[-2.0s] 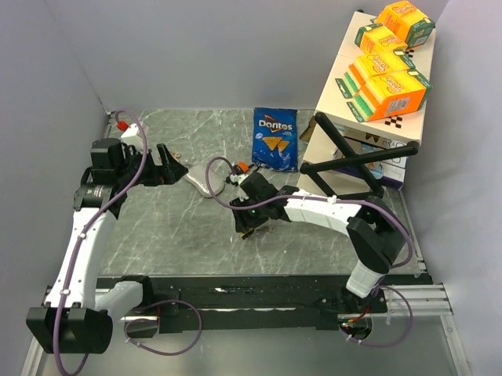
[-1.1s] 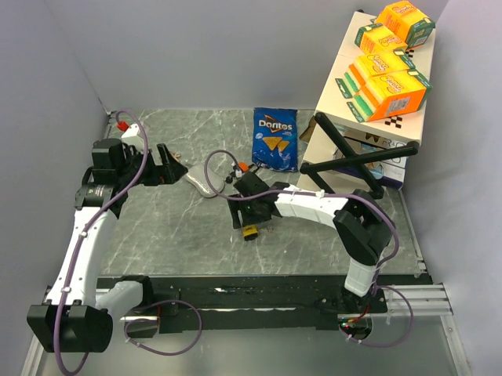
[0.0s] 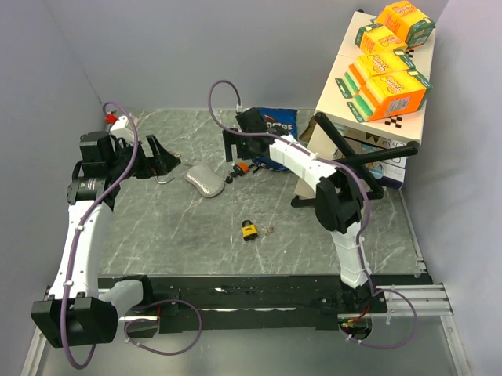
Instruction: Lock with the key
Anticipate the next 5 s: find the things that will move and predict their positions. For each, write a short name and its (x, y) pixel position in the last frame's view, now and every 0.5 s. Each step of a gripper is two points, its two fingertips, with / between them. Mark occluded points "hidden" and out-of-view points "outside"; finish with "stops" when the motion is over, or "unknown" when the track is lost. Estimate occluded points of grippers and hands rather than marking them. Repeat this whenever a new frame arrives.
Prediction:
orange padlock: (246, 167) (246, 167) (246, 167) (246, 167) hidden hidden hidden hidden (217, 189) (214, 191) (213, 193)
black-headed keys: (232, 177) (232, 177) (232, 177) (232, 177) (232, 179) (237, 187) (235, 197) (232, 201) (226, 208) (223, 210) (223, 215)
robot's left gripper: (157, 162)/(179, 159) (155, 168)/(177, 165) (152, 171)/(174, 167) (151, 172)/(173, 168) (152, 172)/(173, 168) (158, 175)/(177, 171) (161, 181)/(179, 177) (171, 189)/(184, 182) (199, 191)/(206, 184) (209, 191)/(214, 186) (209, 186)/(214, 182)
robot's right gripper: (229, 159)/(252, 156) (229, 167)/(251, 165) (230, 168)/(250, 165) (232, 171)/(249, 167) (240, 176)/(249, 172) (247, 189)/(255, 183) (243, 196)/(249, 188) (237, 190)/(241, 180) (224, 194)/(224, 181) (220, 201)/(219, 187) (221, 205)/(218, 191)

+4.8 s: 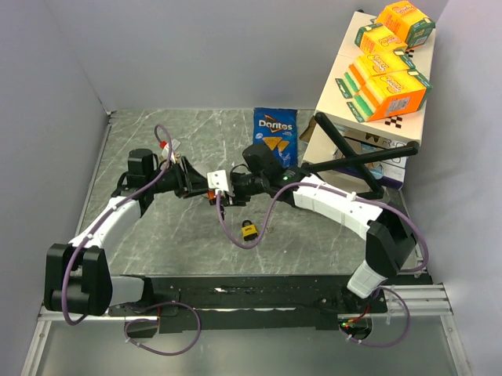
orange padlock: (212, 193) (214, 193) (217, 193) (217, 192) (200, 178) (198, 170) (196, 163) hidden (204, 178) (216, 191) (219, 195)
black-headed keys: (222, 211) (225, 220) (227, 222) (227, 222) (209, 201) hidden hidden hidden hidden (240, 205) (245, 207)
robot's left gripper: (210, 190)/(215, 186) (209, 184)/(214, 180) (214, 190)/(219, 187) (217, 186)/(217, 186) (195, 166)/(195, 166) (193, 156)/(193, 156) (192, 153)/(192, 153) (191, 154)/(192, 154) (163, 158)/(177, 151) (172, 172)/(182, 194) (202, 196)/(204, 214)
robot's right gripper: (220, 202)/(218, 189) (219, 211)/(215, 197) (222, 211)/(218, 198) (222, 210)/(218, 197) (226, 201)/(226, 171) (215, 179)/(223, 150) (198, 185)/(204, 161) (199, 176)/(202, 169) (212, 189)/(213, 182) (223, 204)/(221, 197) (225, 207)/(223, 200)

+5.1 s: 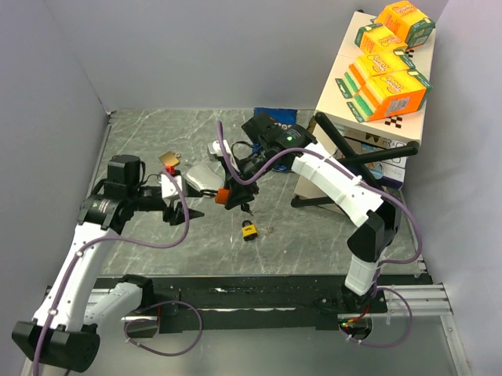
black-headed keys: (246, 208) (240, 209) (241, 208) (238, 210) hidden hidden hidden hidden hidden (246, 195) hidden
robot's left gripper: (202, 195)/(204, 213) (204, 188)/(206, 200) (208, 192)/(209, 200) (207, 194)/(208, 201) (207, 200)/(207, 200) (209, 190)/(209, 191) (210, 191)/(210, 191) (211, 192)/(211, 193) (212, 191)/(212, 192) (219, 192)/(219, 192) (220, 194)/(220, 194)
robot's right gripper: (225, 208)/(223, 201) (227, 210)/(224, 203) (224, 211)/(222, 205) (224, 212)/(222, 205) (224, 211)/(222, 205) (231, 202)/(229, 183) (229, 197)/(226, 181) (228, 197)/(225, 186) (226, 195)/(224, 188) stops

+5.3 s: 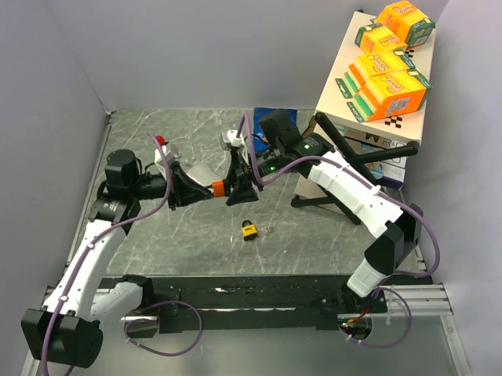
orange padlock: (217, 189) (215, 191) (214, 193) (212, 195) (209, 195) (197, 184) (179, 177) (171, 182) (173, 185) stops
black-headed keys: hidden hidden hidden (234, 200) (237, 201) (239, 211) (219, 237) (221, 239) (225, 234) (213, 230) (208, 232)
robot's left gripper: (210, 193)/(210, 194) (205, 196)/(205, 196) (205, 197)/(205, 198) (205, 199)/(205, 199) (199, 198)/(200, 198) (190, 187)/(190, 187) (172, 181)/(173, 181) (170, 190)/(170, 189) stops
robot's right gripper: (227, 203)/(224, 188) (235, 200)/(232, 186) (232, 195)/(231, 187) (233, 191)/(233, 191) (247, 194)/(247, 194) (242, 204)/(242, 204) (217, 229)/(217, 229) (218, 236)/(218, 236) (222, 225)/(222, 225) (211, 227)/(211, 227) (205, 225)/(208, 216)

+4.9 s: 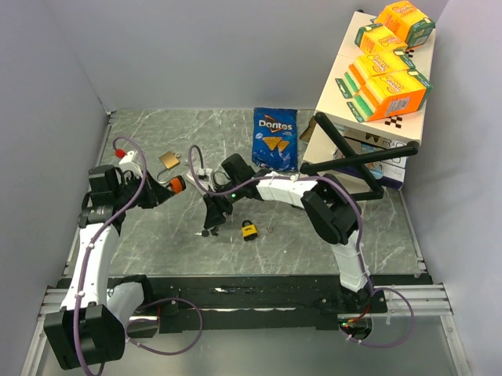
orange padlock: (175, 186) (179, 192) (186, 208) (192, 211) (195, 207) (194, 207) (193, 201) (190, 166) (180, 157) (178, 159) (177, 163)
robot's left gripper: (172, 192)/(172, 192) (170, 197)/(170, 197) (178, 211)/(178, 211) (185, 212)/(185, 213) (187, 209)/(187, 209) (188, 209)/(188, 209) (181, 189)/(188, 210) (158, 160)/(170, 151) (164, 161)/(173, 146) (173, 161)/(179, 152) (175, 159)/(179, 153)
robot's right gripper: (205, 227)/(208, 219) (218, 206)/(220, 192) (217, 211)/(215, 194) (205, 218)/(200, 193) (204, 216)/(201, 206) (202, 216)/(201, 207) (201, 212)/(200, 205) (204, 159)/(207, 154) (181, 169)/(186, 165) (176, 169)/(181, 165) (176, 170)/(181, 166)

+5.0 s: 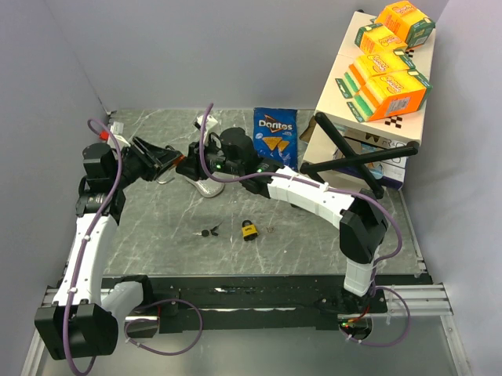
orange padlock: (177, 160) (178, 192) (185, 216) (185, 225) (184, 229) stops
robot's left gripper: (175, 159)/(179, 153) (175, 193)/(182, 186) (182, 216)/(191, 212) (182, 224)/(191, 223) (180, 230)/(190, 229) (173, 225)/(196, 223) (147, 148)/(171, 147) (145, 144)/(162, 153) (158, 155)/(172, 166) (161, 154)/(173, 167) (163, 156)/(172, 167)
robot's right gripper: (176, 170)/(181, 166) (192, 196)/(205, 177) (215, 209)/(225, 187) (219, 206)/(230, 184) (221, 203)/(232, 182) (222, 202)/(233, 181) (224, 197)/(235, 176) (228, 194)/(240, 173) (233, 199)/(245, 179) stops

